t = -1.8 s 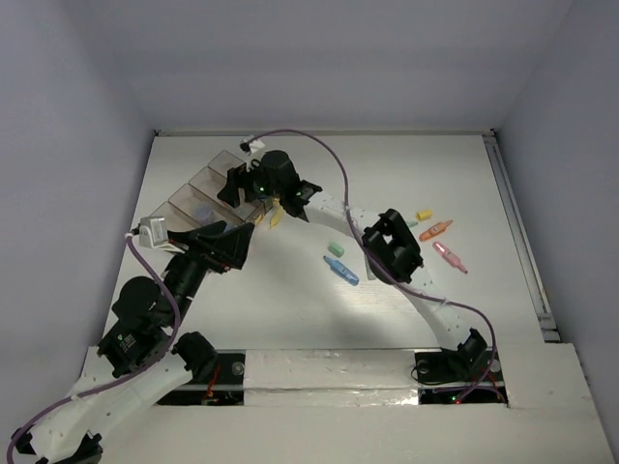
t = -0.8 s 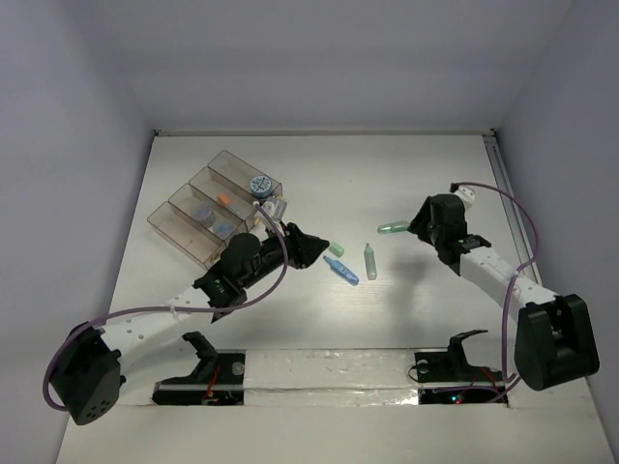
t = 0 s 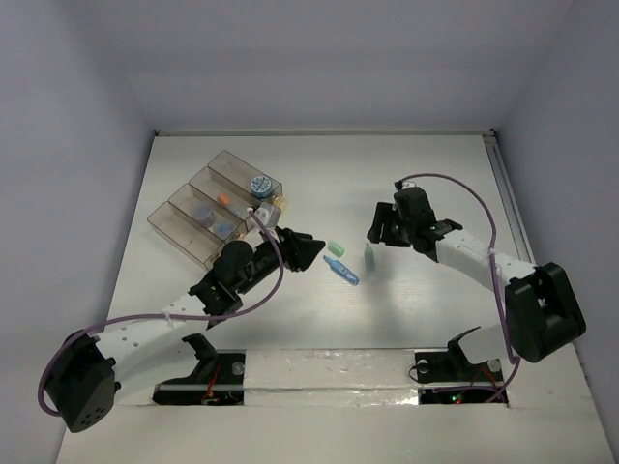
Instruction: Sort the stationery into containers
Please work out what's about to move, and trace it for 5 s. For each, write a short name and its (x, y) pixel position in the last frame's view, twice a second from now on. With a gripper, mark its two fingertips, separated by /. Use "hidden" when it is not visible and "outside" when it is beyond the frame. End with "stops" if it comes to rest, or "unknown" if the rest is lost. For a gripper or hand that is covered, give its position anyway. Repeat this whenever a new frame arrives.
green highlighter body: (369, 262) (370, 260) (367, 247) (332, 227) (317, 231) (314, 236) (313, 232) stops
robot's left gripper: (313, 236)/(323, 242) (313, 238)/(324, 243) (316, 242)/(326, 247) (318, 248)/(335, 256) (317, 245)/(327, 249) (317, 245)/(321, 247) (315, 240)/(319, 242) stops
robot's right gripper: (369, 235)/(386, 237) (362, 256)/(374, 255) (368, 237)/(374, 237) (328, 221)/(334, 221) (313, 226)/(318, 226) (311, 230)/(319, 231) (340, 230)/(340, 230) (338, 257)/(338, 257) (341, 255)/(341, 255) (339, 235)/(339, 235) (333, 228)/(352, 228)

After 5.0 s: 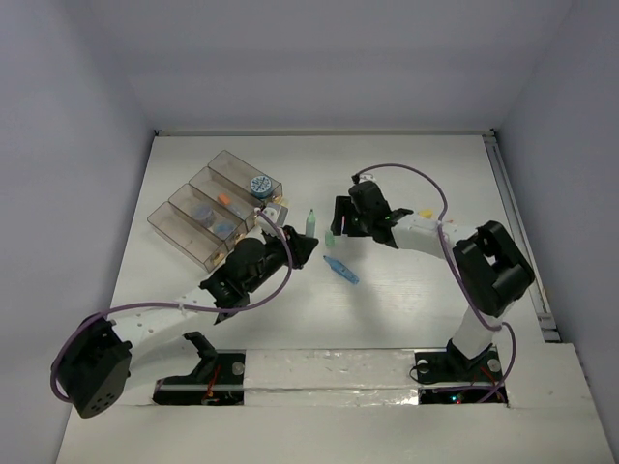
green highlighter body: (309, 229) (306, 227) (303, 226) (305, 228) (308, 231) (307, 232) (305, 231) (301, 232) (298, 233) (298, 236) (299, 240)
green highlighter cap: (330, 240) hidden hidden hidden (321, 192) (305, 202) (303, 207) (300, 210) (298, 214) (298, 219) (299, 223)
robot's left gripper: (312, 238)/(317, 239) (307, 235)/(312, 236) (306, 233)/(310, 235) (308, 236)/(312, 237) (310, 240)/(314, 241) (309, 239)/(313, 241) (306, 237)/(311, 238) (305, 240)/(309, 241) (300, 240)/(304, 242) (299, 244)/(303, 245) (301, 246)/(305, 248)
robot's right gripper: (333, 227)/(352, 227) (319, 236)/(335, 234) (329, 235)/(335, 234) (335, 217)/(342, 216) (318, 179)/(324, 180) (304, 190)/(311, 191) (301, 196)/(307, 197) (301, 201)/(307, 202) (296, 207)/(302, 207) (294, 214)/(300, 214) (295, 219)/(300, 219)

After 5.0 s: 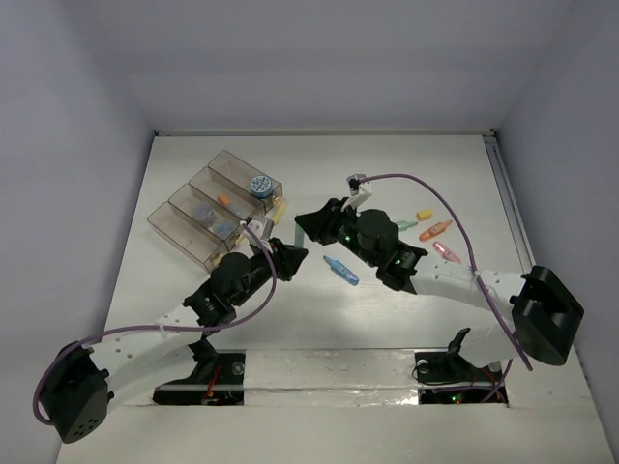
green highlighter body: (299, 240) (298, 242) (299, 248) (295, 257) (282, 230) (256, 201) (240, 201) (244, 202) stops
green highlighter cap: (299, 223) (298, 226) (300, 233) (297, 243) (281, 212) (253, 184) (231, 186) (233, 194) stops
robot's left gripper: (301, 246)/(305, 248) (301, 249)/(305, 250) (301, 255)/(305, 256) (297, 266)/(301, 267) (279, 227)/(303, 234) (248, 220)/(273, 225) stops
robot's right gripper: (295, 219)/(300, 219) (294, 223)/(299, 221) (296, 232)/(301, 231) (293, 242)/(298, 242) (290, 191)/(297, 192) (242, 178)/(248, 177) (223, 172)/(229, 170) (243, 192)/(264, 184) (275, 215)/(299, 211) (272, 215)/(294, 213) (282, 214)/(298, 211)

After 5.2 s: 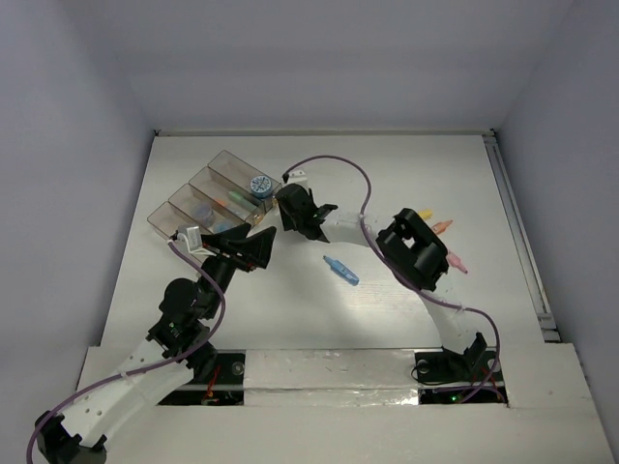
yellow highlighter body: (281, 211) (290, 209) (302, 214) (319, 230) (325, 245) (323, 246) (322, 246) (310, 239) (304, 239) stops
robot's left gripper: (249, 223)/(275, 226) (250, 223)/(277, 226) (261, 228)/(285, 229) (287, 234)/(309, 233) (306, 240)/(318, 235) (310, 239)/(317, 237) (312, 238)/(314, 238) (299, 230)/(301, 230) (296, 236)/(297, 237) stops
robot's right gripper: (291, 217)/(305, 213) (297, 215)/(307, 210) (310, 226)/(315, 223) (330, 242)/(335, 239) (326, 251)/(331, 247) (323, 254)/(327, 250) (323, 253)/(327, 248) (322, 251)/(342, 230) (308, 248)/(319, 232) (304, 245)/(307, 240) (304, 245)/(305, 243)

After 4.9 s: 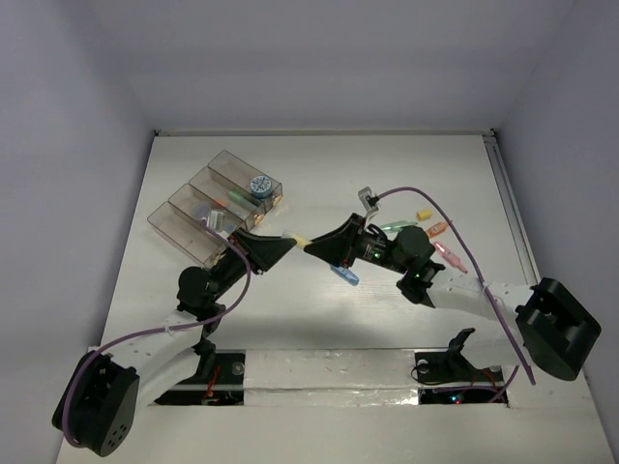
yellow highlighter body: (301, 242) (301, 245) (316, 287) (319, 304) (317, 309) (314, 304) (312, 289) (317, 257) (320, 244) stops
robot's left gripper: (294, 237)/(294, 238) (295, 248)/(297, 257) (300, 281)/(303, 288) (308, 297)/(310, 304) (314, 311)/(314, 313) (316, 313)/(317, 315) (314, 293)/(316, 295) (313, 262)/(316, 263) (316, 250)/(319, 252) stops
robot's right gripper: (304, 245)/(305, 242) (306, 245)/(307, 242) (324, 296)/(324, 293) (323, 306)/(323, 304) (322, 311)/(322, 310) (320, 310)/(320, 309) (311, 274)/(321, 260) (399, 210)/(399, 210) (413, 212)/(428, 221) (421, 208)/(435, 218) (420, 206)/(430, 213)

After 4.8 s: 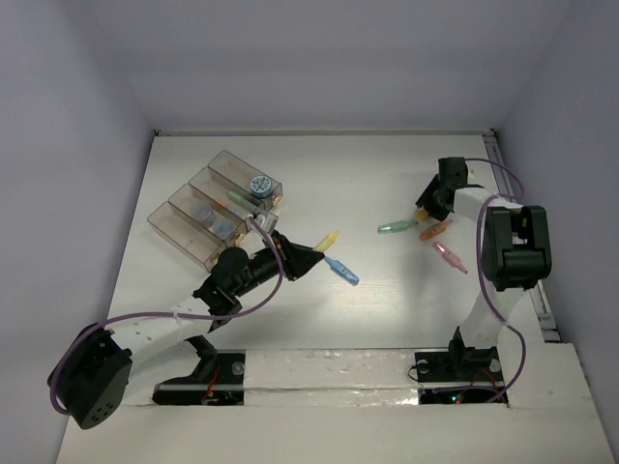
yellow highlighter body: (323, 245) (323, 245) (323, 245) (323, 245) (324, 246) (323, 243) (320, 237) stops
yellow highlighter cap: (423, 215) (423, 215) (423, 215) (424, 209) (392, 209) (353, 214) (340, 217) (336, 218) (333, 215) (330, 219) (328, 219)
robot's left gripper: (320, 251)/(323, 253) (320, 251)/(323, 253) (320, 251)/(323, 253) (320, 251)/(323, 253) (321, 251)/(324, 253) (322, 252)/(325, 252) (317, 242)/(320, 242) stops
robot's right gripper: (421, 206)/(431, 213) (420, 206)/(430, 213) (423, 208)/(433, 213) (425, 208)/(431, 211) (409, 183)/(415, 186) (342, 208)/(347, 210) (341, 205)/(346, 207) (338, 204)/(343, 207) (335, 200)/(340, 203) (331, 207)/(336, 210) (327, 209)/(332, 212)

